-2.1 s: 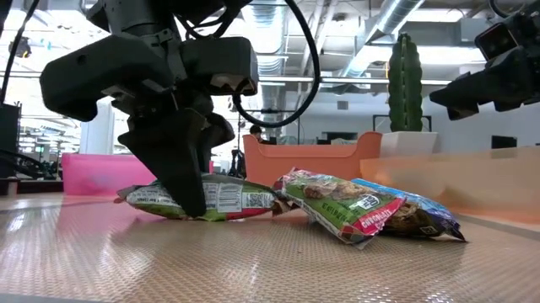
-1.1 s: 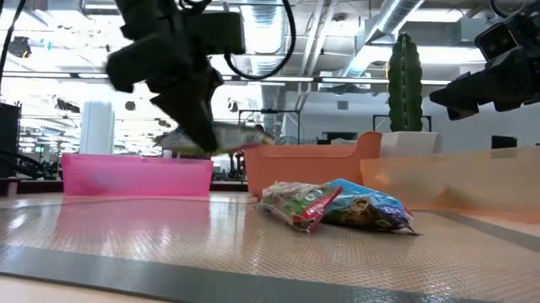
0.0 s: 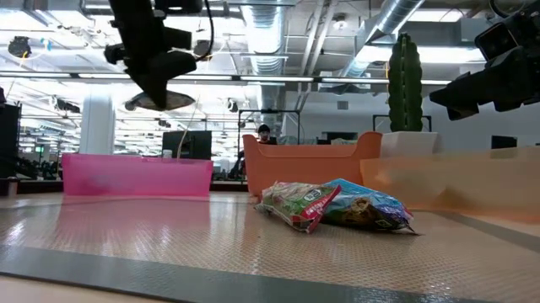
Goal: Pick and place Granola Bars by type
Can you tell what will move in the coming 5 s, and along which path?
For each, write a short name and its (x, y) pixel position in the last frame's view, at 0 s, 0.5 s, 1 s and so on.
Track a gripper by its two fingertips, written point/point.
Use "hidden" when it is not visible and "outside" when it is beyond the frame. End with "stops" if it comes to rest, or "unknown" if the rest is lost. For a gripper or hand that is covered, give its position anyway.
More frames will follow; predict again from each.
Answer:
green granola bar: (159, 101) (135, 123) (128, 151) (125, 174) (122, 182) stops
robot's left gripper: (160, 107)/(161, 107) (132, 129)/(134, 129) (131, 156)/(133, 157) (128, 159)/(134, 160) (135, 156)/(144, 157) (178, 123)/(181, 124) (166, 110)/(152, 112) (177, 118)/(159, 123) (227, 132)/(208, 139) (267, 146)/(248, 154) (289, 152)/(252, 171)

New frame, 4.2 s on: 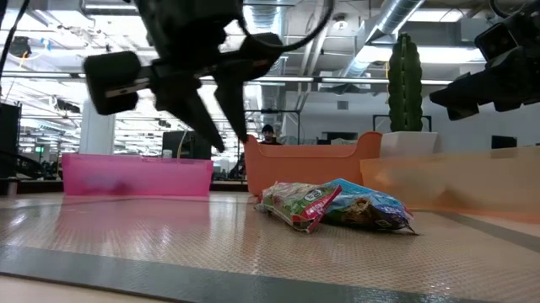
green and red granola bar: (299, 205) (299, 205) (299, 205) (300, 205) (300, 203) (296, 202) (302, 199) (326, 157) (312, 139) (298, 121) (284, 103)
robot's left gripper: (243, 143)/(224, 150) (273, 146)/(247, 157) (289, 159)/(251, 178) (299, 185)/(265, 205) (305, 196)/(273, 216) (297, 200)/(285, 208) (299, 193)/(292, 199) (317, 154)/(311, 160) (326, 110)/(325, 113) (323, 112)/(323, 113) (272, 106)/(272, 107)

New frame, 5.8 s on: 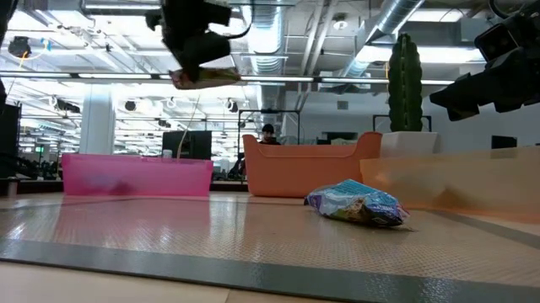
green and red granola bar: (206, 78) (178, 115) (164, 148) (155, 174) (152, 182) stops
robot's left gripper: (192, 78)/(193, 79) (164, 114)/(165, 114) (156, 156)/(157, 156) (153, 163)/(156, 163) (150, 163)/(159, 164) (179, 155)/(186, 154) (209, 103)/(214, 103) (227, 58)/(219, 63) (216, 58)/(205, 64) (251, 89)/(239, 97) (292, 116)/(277, 128)

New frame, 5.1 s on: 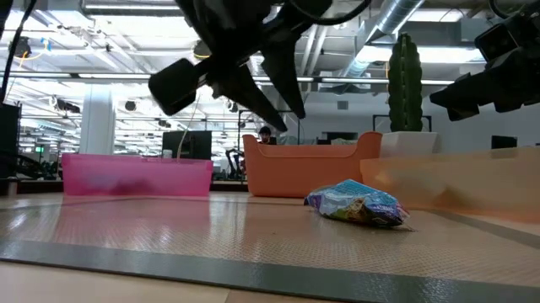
blue granola bar: (357, 204) (357, 204) (358, 204) (358, 204) (357, 203) (354, 197) (344, 137) (333, 64) (322, 51) (314, 69) (305, 96)
robot's left gripper: (300, 117)/(285, 129) (338, 127)/(303, 150) (363, 165)/(320, 193) (372, 190)/(327, 217) (364, 202)/(334, 220) (353, 209)/(343, 215) (352, 146)/(345, 152) (334, 51)/(334, 54) (328, 46)/(328, 48) (320, 66)/(322, 67) (302, 92)/(305, 93)

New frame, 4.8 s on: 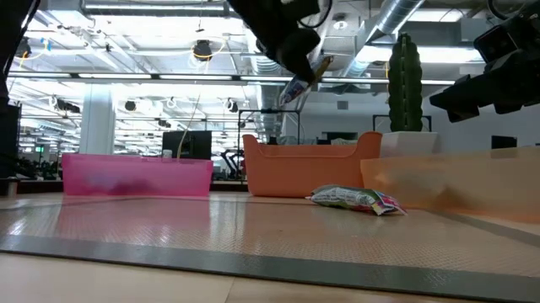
blue granola bar: (305, 82) (305, 118) (295, 140) hidden hidden hidden hidden hidden hidden hidden hidden
robot's left gripper: (310, 78)/(312, 79) (310, 116)/(313, 118) (292, 146)/(295, 147) (293, 150)/(298, 152) (305, 134)/(313, 137) (339, 81)/(344, 86) (339, 86)/(326, 93) (333, 139)/(308, 158) (355, 153)/(325, 179) (370, 180)/(342, 201) (352, 193)/(322, 208)

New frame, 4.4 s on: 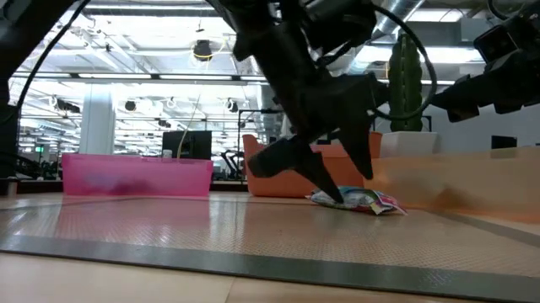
green and red granola bar: (356, 199) (355, 199) (355, 198) (353, 195) (307, 155) (262, 114) (199, 117) (143, 126) (130, 155) (130, 173) (132, 177)
robot's left gripper: (370, 178)/(343, 200) (352, 193)/(322, 208) (351, 193)/(338, 201) (345, 194)/(344, 195) (336, 150)/(336, 150) (265, 111)/(265, 111) (190, 92)/(190, 92) (142, 119)/(142, 119) (132, 151)/(132, 151) (132, 152)/(137, 154) (140, 145)/(147, 148)

